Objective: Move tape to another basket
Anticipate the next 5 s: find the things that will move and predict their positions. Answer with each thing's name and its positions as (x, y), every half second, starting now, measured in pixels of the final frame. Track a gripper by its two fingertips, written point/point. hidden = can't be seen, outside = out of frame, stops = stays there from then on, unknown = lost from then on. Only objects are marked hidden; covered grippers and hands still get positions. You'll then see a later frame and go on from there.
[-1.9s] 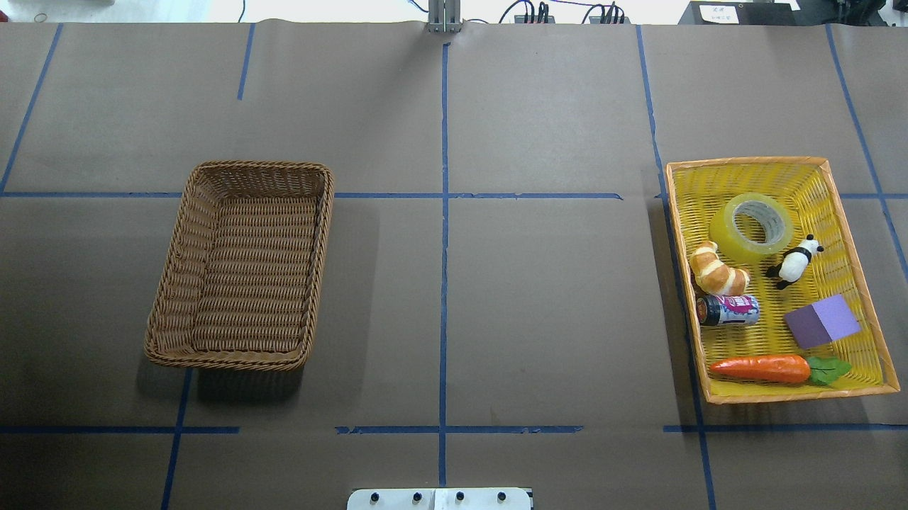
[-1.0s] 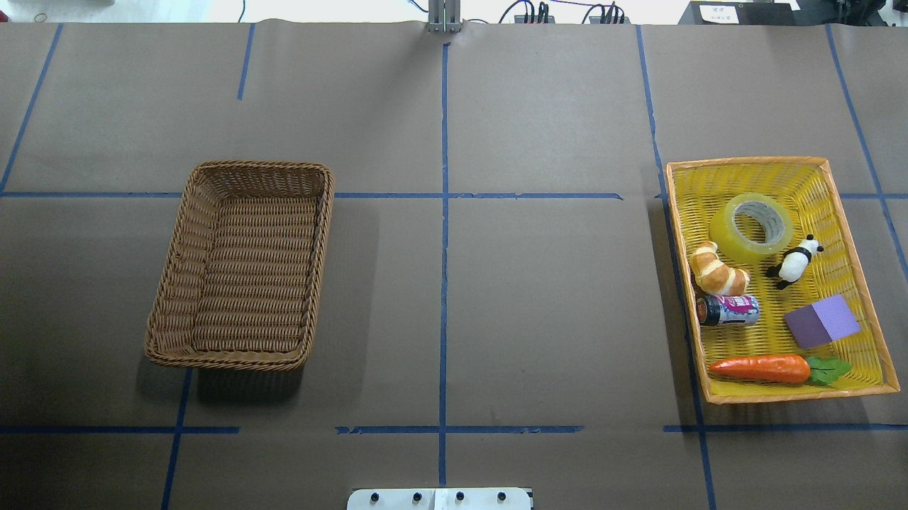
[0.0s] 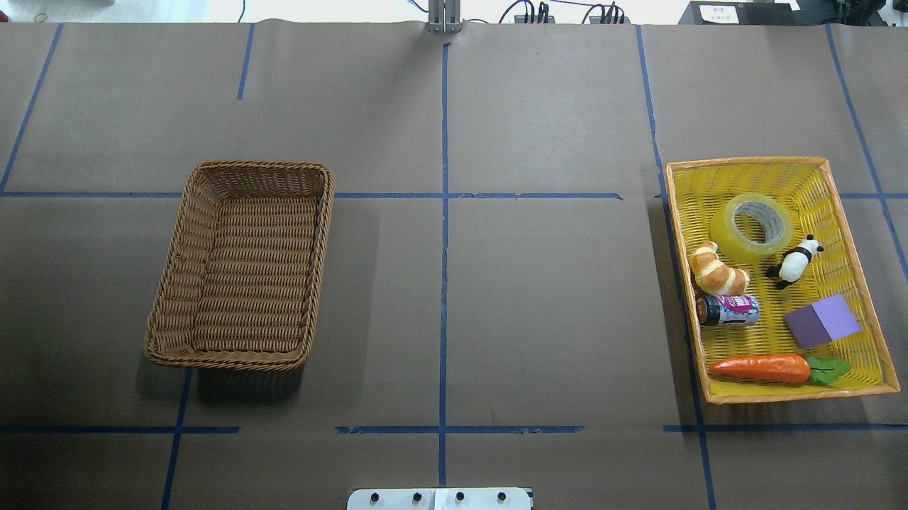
yellow tape roll: (752, 227) (752, 227) (752, 227) (752, 227) (752, 227) (752, 227) (752, 225) (756, 200) (730, 190) (700, 181) (670, 173)
robot's right gripper: outside outside (816, 179)/(865, 175) (769, 206)/(817, 196) (752, 216)/(798, 206) (747, 219)/(790, 210) (758, 221)/(775, 217) (767, 204)/(778, 202) (779, 176)/(788, 176) (756, 169)/(765, 170) (680, 185)/(689, 188)

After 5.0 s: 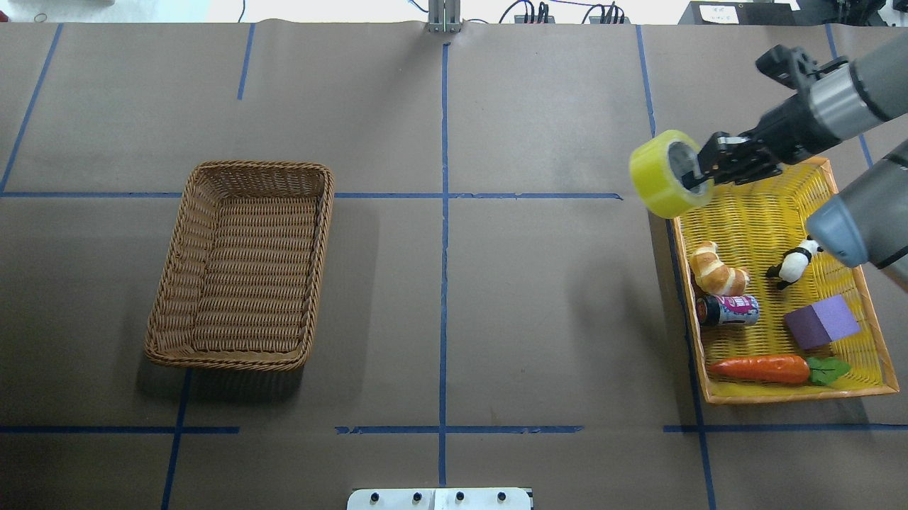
yellow tape roll: (670, 173) (620, 185) (569, 197) (519, 212) (471, 251) (441, 271) (428, 280) (417, 288) (413, 289) stops
robot's left gripper: outside (85, 158)/(130, 138) (193, 174)/(234, 136) (265, 197)/(295, 140) (300, 205)/(313, 128) (337, 234)/(350, 152) (375, 255)/(388, 172) (390, 264)/(404, 181) (405, 277)/(421, 194) (416, 276)/(431, 202) (431, 261)/(438, 230)
robot's right gripper: (680, 185)/(689, 188) (590, 204)/(599, 210) (556, 216)/(562, 223) (523, 231)/(528, 239) (471, 272)/(476, 281) (446, 290)/(451, 298) (431, 300)/(436, 309) (422, 308)/(427, 316) (418, 308)/(424, 317) (416, 311)/(422, 320) (415, 305)/(430, 329)

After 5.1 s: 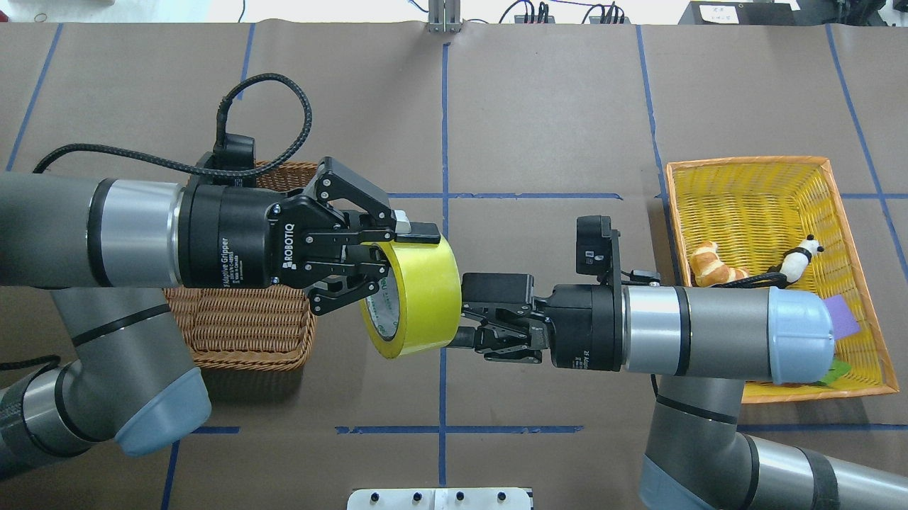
yellow tape roll: (410, 295) (390, 285) (345, 263) (299, 241) (267, 238) (237, 241) (230, 245) (242, 250) (253, 255) stops
robot's left gripper: (433, 256)/(437, 236) (424, 250)/(428, 230) (364, 219)/(368, 198) (327, 209)/(334, 192) (300, 216)/(311, 205) (267, 225)/(280, 219) (258, 247)/(271, 244) (255, 262)/(274, 258) (201, 240)/(256, 234) (69, 172)/(132, 177) outside
robot's right gripper: (417, 303)/(435, 333) (421, 296)/(441, 332) (425, 291)/(444, 327) (448, 249)/(473, 284) (511, 226)/(555, 248) (588, 215)/(639, 221) (716, 161)/(771, 152) (826, 121)/(880, 108) (889, 130)/outside outside outside

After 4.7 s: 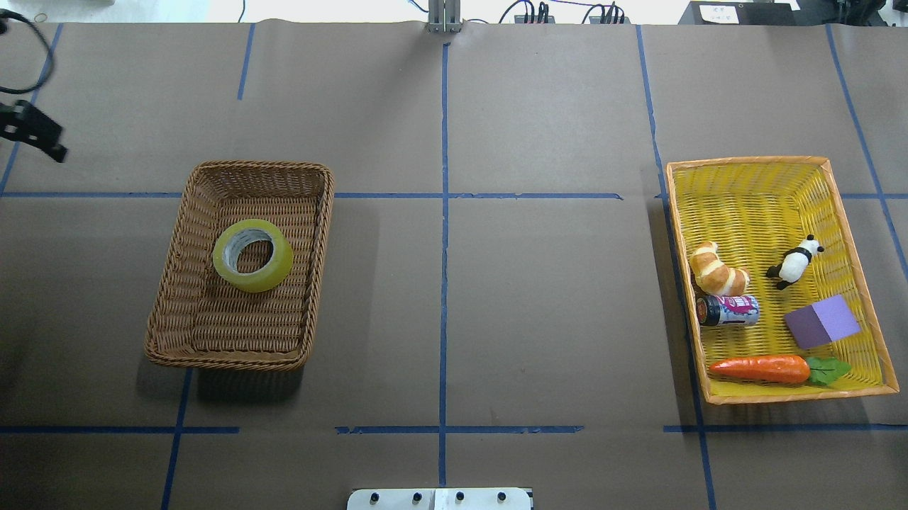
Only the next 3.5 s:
robot's left gripper: (1, 152)/(63, 158) outside outside outside outside stops

